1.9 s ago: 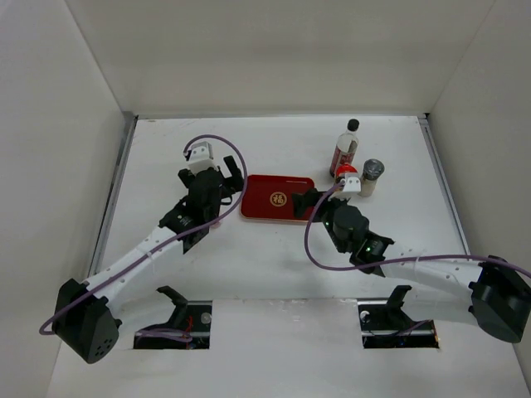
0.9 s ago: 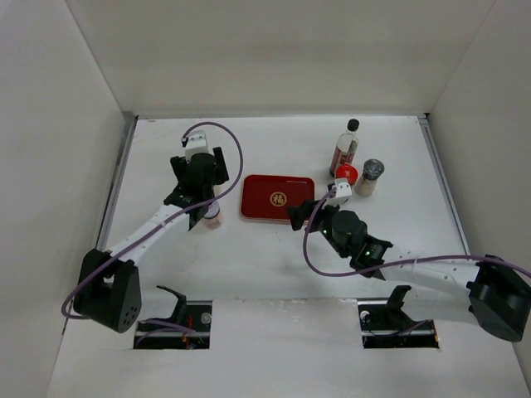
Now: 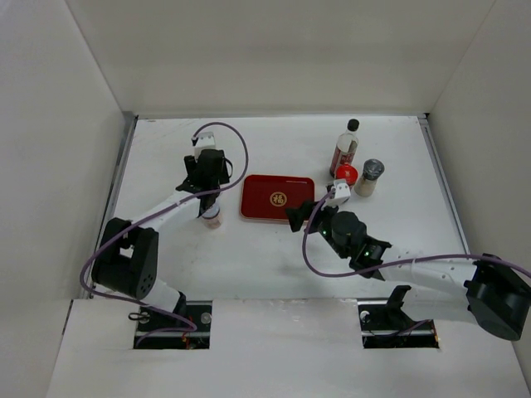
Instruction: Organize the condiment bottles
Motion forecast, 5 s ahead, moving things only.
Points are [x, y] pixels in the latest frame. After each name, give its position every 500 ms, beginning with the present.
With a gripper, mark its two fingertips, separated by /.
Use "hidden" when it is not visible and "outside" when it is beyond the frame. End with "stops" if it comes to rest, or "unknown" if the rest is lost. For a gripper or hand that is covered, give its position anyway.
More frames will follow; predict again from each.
tall red-labelled bottle: [345, 148] [345, 148] [345, 148] [345, 148] [345, 148] [345, 148] [345, 148] [345, 148] [345, 146] [307, 152] [285, 170]
robot's left gripper: [201, 174]/[219, 171] [243, 162]/[262, 162] [247, 170]/[265, 171] [245, 171]/[263, 172] [245, 165]/[272, 167] [220, 167]/[230, 165] [200, 188]/[213, 184] [199, 187]/[216, 183] stops
robot's right gripper: [286, 208]/[305, 204] [303, 200]/[322, 199] [306, 198]/[325, 198] [305, 198]/[324, 198] [306, 197]/[324, 197] [312, 169]/[317, 169] [343, 128]/[370, 133] [343, 125]/[365, 128] [347, 124]/[357, 124] [310, 119]/[321, 118] [277, 145]/[287, 143]

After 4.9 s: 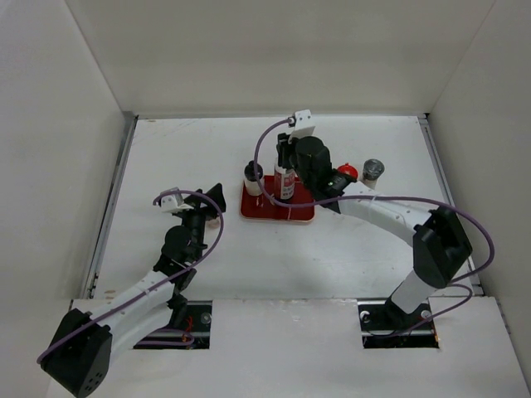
grey-capped shaker: [370, 177] [370, 177] [370, 177] [370, 177] [370, 177] [372, 166] [353, 150] [313, 167] [302, 178] stops
robot's left gripper: [200, 188]/[218, 183] [201, 189]/[219, 183] [200, 188]/[218, 183] [202, 189]/[220, 184] [205, 190]/[223, 185] [205, 190]/[223, 185] [205, 189]/[223, 184] [203, 189]/[221, 184] [201, 190]/[221, 184] [188, 192]/[214, 181] [188, 208]/[215, 201]
robot's right gripper: [278, 144]/[288, 142] [273, 144]/[283, 142] [270, 140]/[295, 135] [361, 144]/[383, 153] [363, 164]/[388, 173] [367, 158]/[385, 166] [352, 130]/[373, 135] [300, 153]/[320, 153] [295, 166]/[314, 166] [309, 163]/[329, 167] [314, 193]/[333, 195]

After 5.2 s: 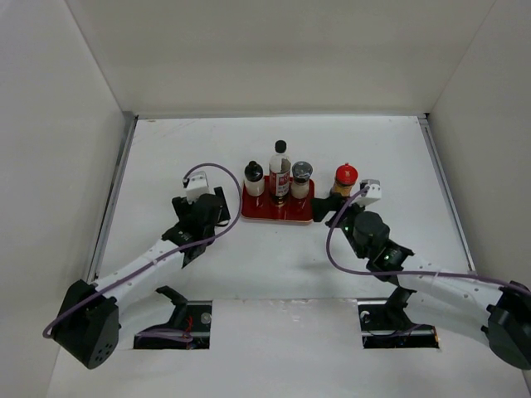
robot's left gripper: [192, 210]/[219, 204] [200, 205]/[219, 202] [234, 178]/[255, 178] [248, 185]/[267, 187] [252, 191]/[271, 193] [233, 179]/[262, 178] [199, 199]/[221, 193] [199, 198]/[224, 191] stops
robot's right gripper: [311, 198]/[330, 199] [307, 199]/[328, 199] [308, 199]/[329, 199] [310, 199]/[330, 200] [312, 198]/[330, 199] [321, 193]/[332, 194] [338, 170]/[365, 178] [340, 168]/[367, 175] [333, 163]/[359, 170] [334, 170]/[355, 175] [333, 174]/[353, 179]

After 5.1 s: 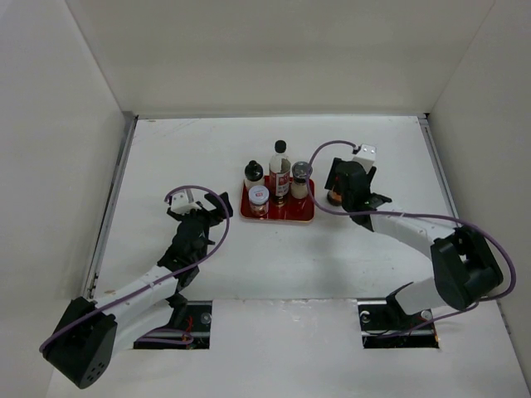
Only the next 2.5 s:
red-lidded sauce jar: [339, 187] [319, 195] [288, 200] stops
robot's left gripper: [198, 201]/[225, 192] [197, 202]/[224, 192] [196, 203]/[223, 193] [196, 205]/[224, 195] [199, 202]/[226, 191] [209, 189]/[238, 180]
robot's right gripper: [333, 175]/[354, 180] [309, 188]/[330, 188] [280, 191]/[301, 188] [279, 189]/[299, 186] [287, 178]/[315, 176] [324, 189]/[351, 194]

